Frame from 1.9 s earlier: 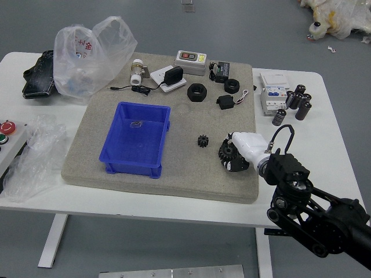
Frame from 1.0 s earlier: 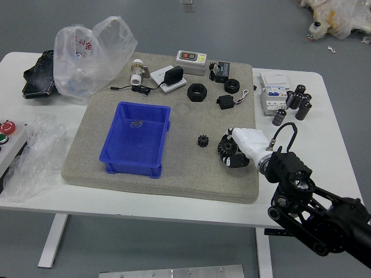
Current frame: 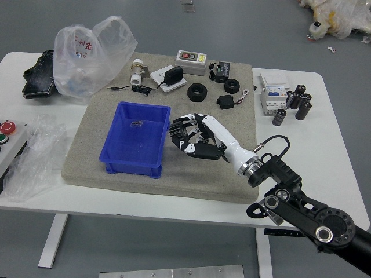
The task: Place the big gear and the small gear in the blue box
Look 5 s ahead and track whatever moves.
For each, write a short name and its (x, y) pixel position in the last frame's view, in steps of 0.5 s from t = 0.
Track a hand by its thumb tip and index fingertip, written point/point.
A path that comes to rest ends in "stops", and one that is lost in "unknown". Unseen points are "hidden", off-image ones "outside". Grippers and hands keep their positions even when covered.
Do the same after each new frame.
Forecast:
big black gear: (178, 132) (162, 128) (146, 131) (137, 139) (141, 149) (134, 151) (125, 136) stops
small black gear: (203, 141) hidden hidden hidden hidden hidden (203, 141) (203, 141) (205, 141) (207, 150) (208, 151)
right robot hand: (180, 143)/(173, 123) (165, 139)/(157, 119) (148, 143)/(141, 120) (138, 152)/(130, 127) (143, 163)/(133, 138) (141, 160)/(128, 125) (177, 133)/(174, 104) (191, 142)/(189, 122) (201, 143)/(198, 133) (202, 131)/(197, 128) (235, 135)/(235, 115)

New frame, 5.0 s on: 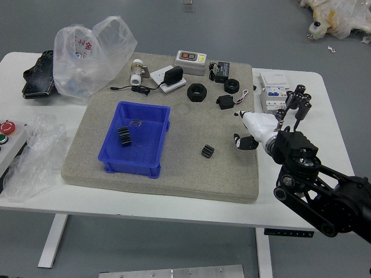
small black gear: (208, 151) (208, 151) (208, 151) (208, 151) (204, 145) (165, 120) (145, 145) (135, 159) (138, 159) stops
right robot hand: (235, 135)/(235, 115) (201, 169)/(202, 136) (204, 161)/(207, 137) (209, 157)/(207, 144) (207, 151)/(204, 139) (169, 128)/(163, 114) (150, 140)/(140, 120) (144, 131)/(135, 105) (180, 99)/(175, 72) (248, 87)/(240, 64) (297, 85)/(288, 63)

